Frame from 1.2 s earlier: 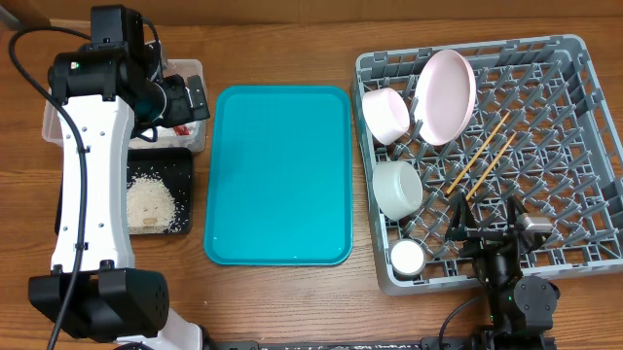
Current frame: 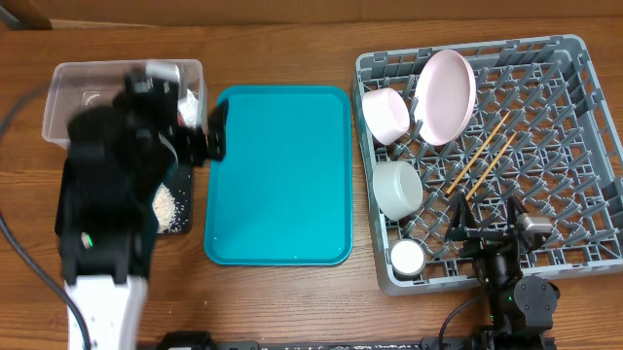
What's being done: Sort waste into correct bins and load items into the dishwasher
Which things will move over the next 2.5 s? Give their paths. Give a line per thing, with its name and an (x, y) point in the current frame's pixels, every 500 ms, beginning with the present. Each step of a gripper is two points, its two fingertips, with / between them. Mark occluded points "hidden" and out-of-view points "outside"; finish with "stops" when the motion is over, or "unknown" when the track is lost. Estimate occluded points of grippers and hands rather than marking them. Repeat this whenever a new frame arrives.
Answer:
robot's left gripper: (165, 90)/(225, 104) (187, 192)/(240, 205) (188, 200)/(240, 212) stops

